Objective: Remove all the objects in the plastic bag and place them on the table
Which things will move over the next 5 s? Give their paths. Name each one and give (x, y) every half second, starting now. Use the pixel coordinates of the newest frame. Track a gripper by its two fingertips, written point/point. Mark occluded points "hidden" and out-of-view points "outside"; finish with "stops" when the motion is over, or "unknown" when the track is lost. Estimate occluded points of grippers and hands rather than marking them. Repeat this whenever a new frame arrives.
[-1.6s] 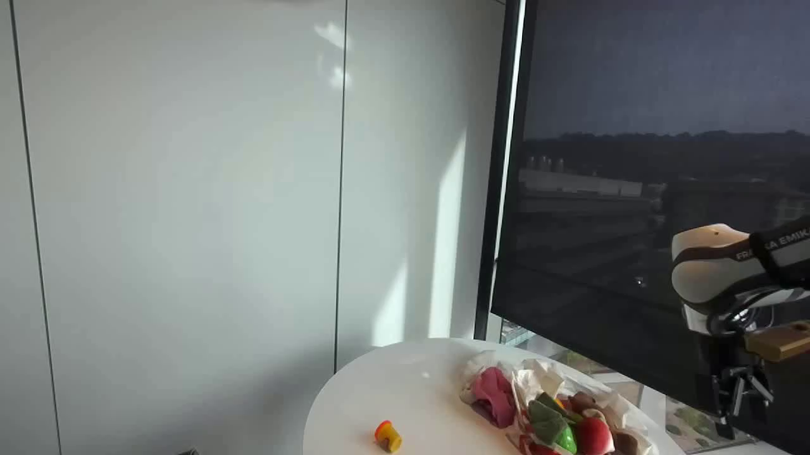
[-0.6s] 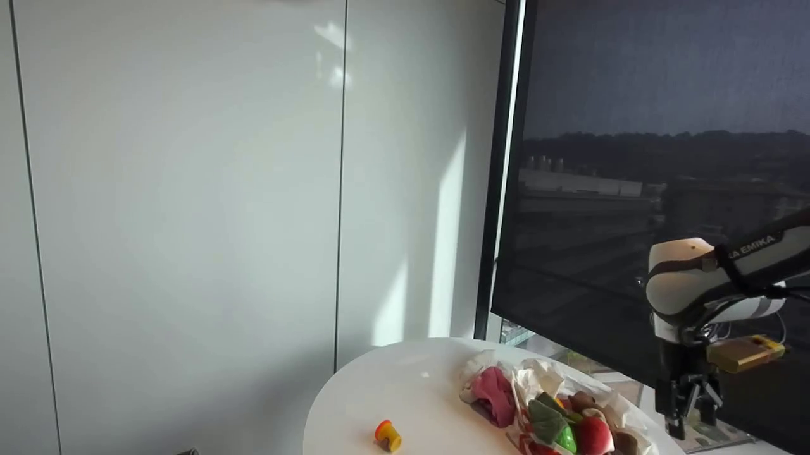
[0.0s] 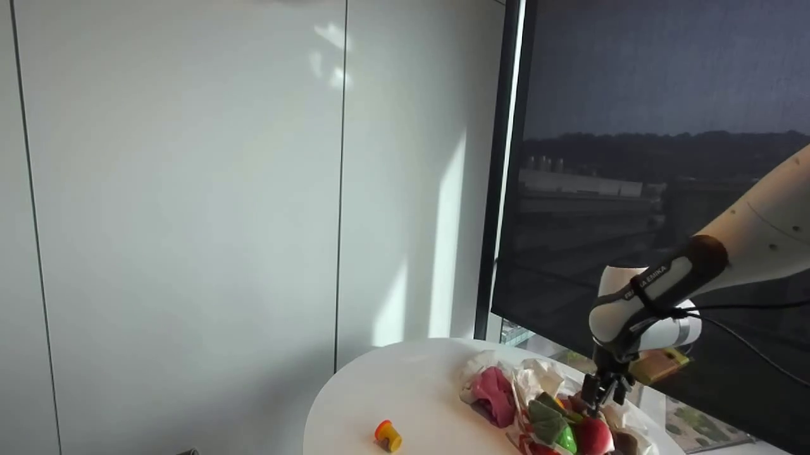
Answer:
brown, red and green plush toy: (585, 431) (586, 433) (589, 434) (593, 434) (598, 423) (582, 401) (552, 376) (522, 352) (478, 409) (466, 441) (465, 447)
gripper: (618, 403)/(594, 416) (610, 413)/(586, 425) (610, 424)/(586, 436) (601, 428)/(590, 433) (601, 422)/(598, 423) (615, 383)/(612, 385) (592, 327)/(589, 330) (528, 327)/(525, 331) (481, 383)/(479, 388) (459, 429)/(452, 442) (476, 381)/(459, 402)

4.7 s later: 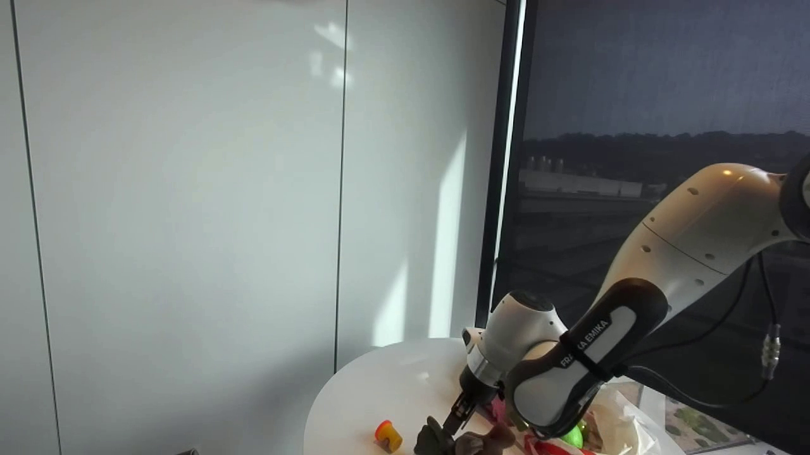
gripper: (456, 415)/(445, 433) (515, 364)/(496, 383) (586, 373)/(562, 387) (590, 395)/(566, 407) (589, 403)/(564, 412) (578, 418)/(552, 426) (571, 422)/(552, 428) (568, 421)/(556, 424) (564, 391)/(563, 391) (575, 394)/(567, 397) (591, 417)/(569, 427)

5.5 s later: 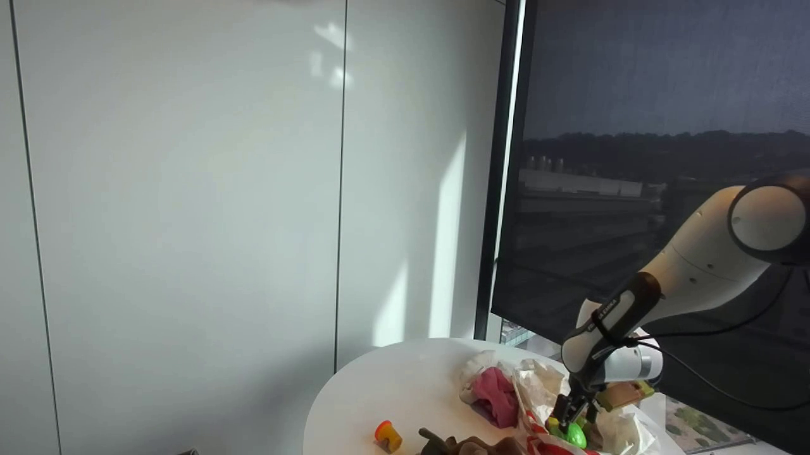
bright green toy fruit: (570, 437) (570, 427) (570, 416) (557, 413) (519, 423) (511, 437) stops
gripper: (588, 421)/(564, 431) (586, 427)/(565, 433) (584, 416)/(565, 420) (568, 395)/(552, 405) (525, 405)/(515, 423) (513, 423)/(504, 441) (512, 413)/(498, 435) (553, 378)/(533, 391) (611, 388)/(588, 400) (594, 398)/(575, 416) (592, 406)/(573, 423)

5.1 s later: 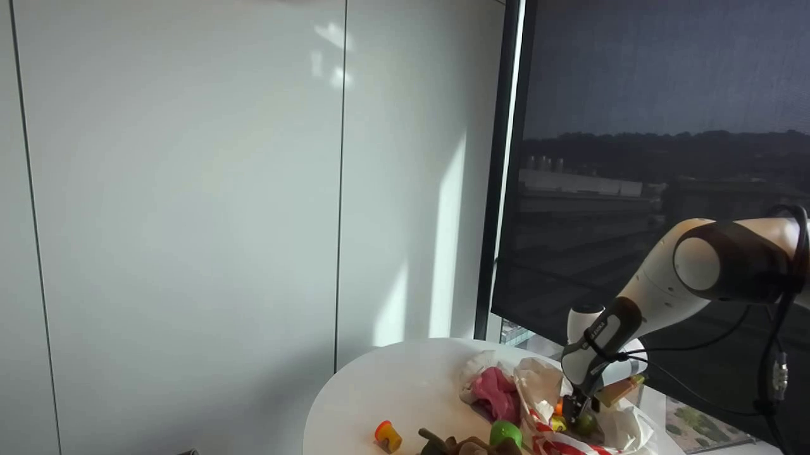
gripper: (594, 410)/(574, 426) (584, 409)/(565, 425) (578, 412)/(564, 424) (579, 405)/(564, 417) (576, 410)/(567, 427) (549, 445)/outside (535, 452)/outside (529, 435)/outside (573, 391)/(561, 413) (582, 386)/(567, 406) (570, 390)/(555, 409)

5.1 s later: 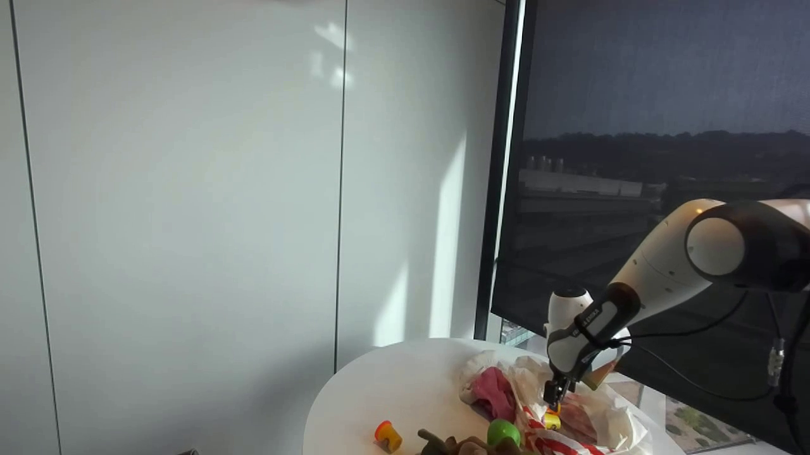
small orange toy fruit: (554, 406) (556, 406) (557, 407) (563, 414) (577, 434) (589, 450) hidden hidden hidden hidden hidden
gripper: (569, 391)/(554, 409) (559, 394)/(544, 412) (556, 397)/(546, 409) (574, 396)/(564, 409) (600, 403)/(594, 419) (580, 440)/outside outside (574, 404)/(576, 434) (576, 380)/(573, 407) (561, 404)/(558, 432) (550, 405)/(548, 432)

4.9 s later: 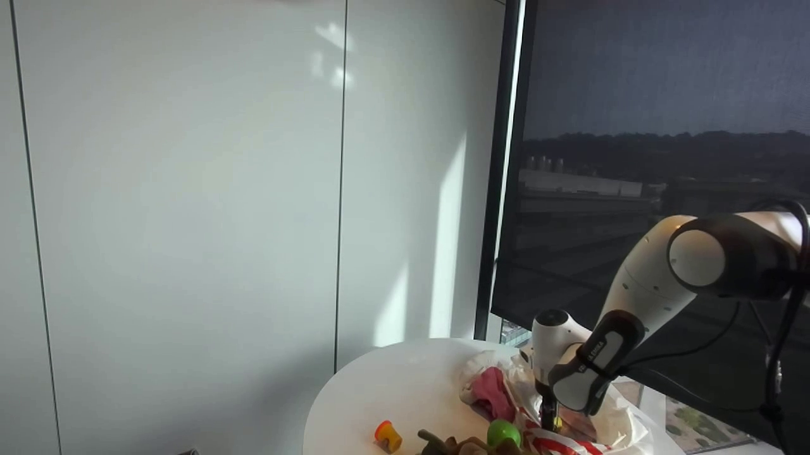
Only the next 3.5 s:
gripper: (551, 404)/(548, 432) (546, 420)/(544, 438) (544, 422)/(545, 434) (587, 402)/(587, 415) (586, 441)/outside outside outside outside

